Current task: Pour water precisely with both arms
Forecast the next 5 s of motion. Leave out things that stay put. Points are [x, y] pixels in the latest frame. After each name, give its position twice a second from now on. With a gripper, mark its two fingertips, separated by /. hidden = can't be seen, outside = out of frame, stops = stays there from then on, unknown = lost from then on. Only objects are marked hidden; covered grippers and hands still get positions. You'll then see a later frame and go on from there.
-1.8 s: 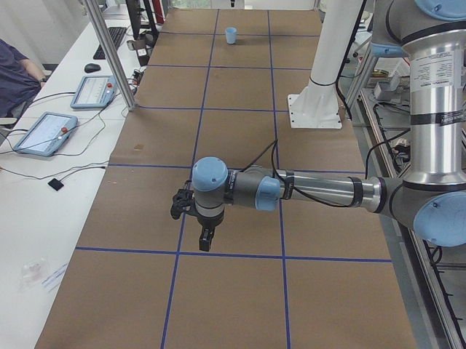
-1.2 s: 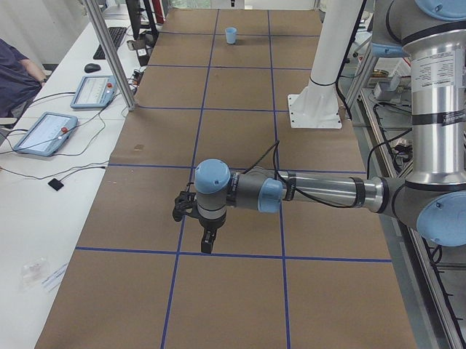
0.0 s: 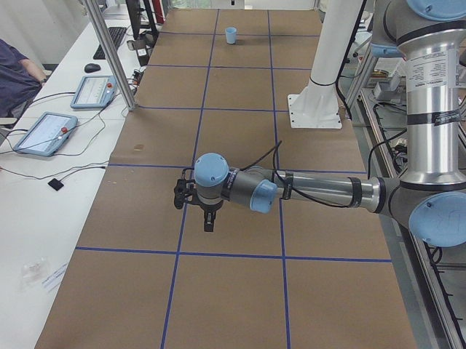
light green bowl: hidden hidden [231, 190] [231, 190] [231, 190] [228, 182] [219, 158] [210, 134] [210, 108] [215, 97] [219, 103]
robot's left gripper: [212, 220]/[213, 197] [222, 209]/[221, 188] [231, 205]/[230, 186] [234, 202]/[233, 183] [233, 202]/[233, 189] [234, 200]/[234, 196] [234, 192]/[234, 191] [215, 150]/[214, 150] [214, 110]/[214, 110] [222, 105]/[222, 105] [224, 110]/[224, 110]

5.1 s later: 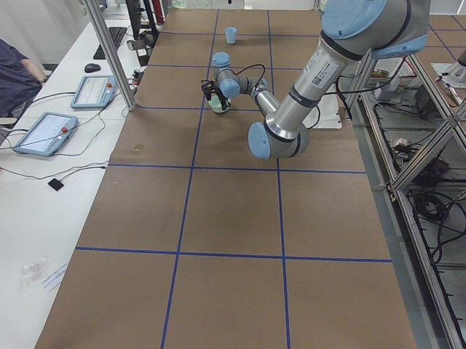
robot's left gripper: [224, 110]/[224, 110] [225, 111]/[220, 101] [217, 108]/[212, 95] [216, 112]/[212, 99] [216, 112]/[212, 99] [216, 113]/[211, 101] [216, 114]/[211, 101] [216, 114]/[211, 101] [216, 122]/[213, 109] [215, 151]/[217, 137] [214, 158]/[217, 144]
robot's right gripper: [231, 4]/outside [231, 4]/outside [236, 5]/outside [242, 11]/[240, 2] [241, 11]/[242, 2] [240, 12]/[243, 3] [236, 19]/[241, 10] [238, 27]/[243, 18] [238, 31]/[243, 22] [237, 34]/[242, 25] [236, 37]/[240, 28]

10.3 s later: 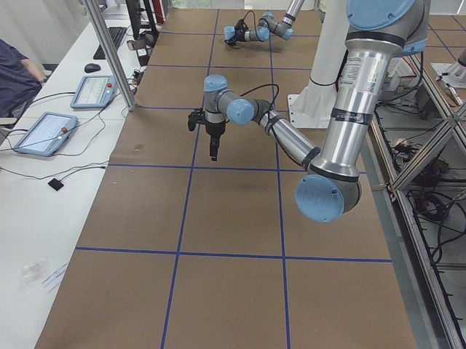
light blue cup: [229, 33] [228, 32] [227, 31] [223, 31] [219, 31] [215, 33] [213, 40] [215, 48] [219, 57] [225, 66] [230, 74]
robot's right gripper: [227, 41]/[233, 32] [227, 39]/[232, 30] [226, 37]/[230, 30] [223, 34]/[228, 28] [219, 33]/[221, 26] [215, 42]/[216, 36] [213, 49]/[211, 44] [216, 55]/[211, 51] [225, 67]/[218, 64] [235, 76]/[227, 74] [237, 84]/[228, 81]

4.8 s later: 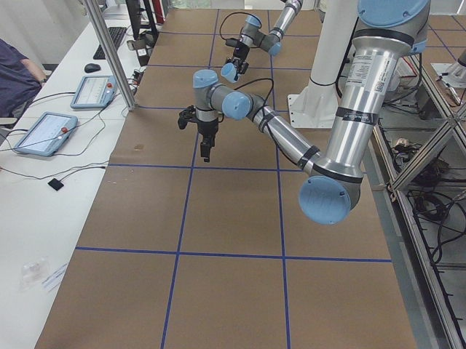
light blue cup: [229, 72] [230, 77] [230, 82] [231, 83] [231, 84] [231, 86] [230, 88] stops
robot's right gripper: [237, 81]/[228, 78] [237, 88]/[228, 84] [239, 91]/[230, 87] [241, 91]/[233, 86] [242, 91]/[234, 87] [240, 96]/[231, 91] stops

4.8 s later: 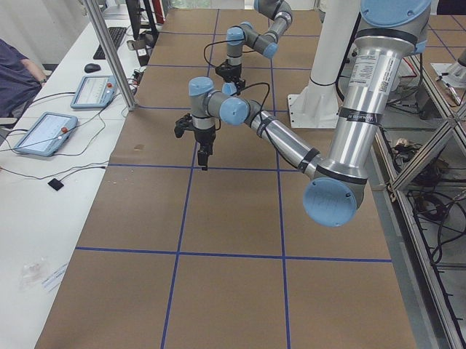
light blue cup: [229, 89] [227, 89] [225, 77] [222, 59] [219, 40] [219, 32] [221, 30] [223, 28] [225, 29] [229, 32] [232, 35]
robot's right gripper: [241, 95]/[232, 90] [239, 96]/[230, 91] [233, 94]/[225, 90] [226, 79]/[220, 74] [221, 50]/[220, 44] [217, 29]/[220, 22] [216, 23]/[220, 17] [219, 30]/[224, 25] [225, 38]/[230, 32] [229, 40]/[234, 35] [231, 42]/[236, 37]

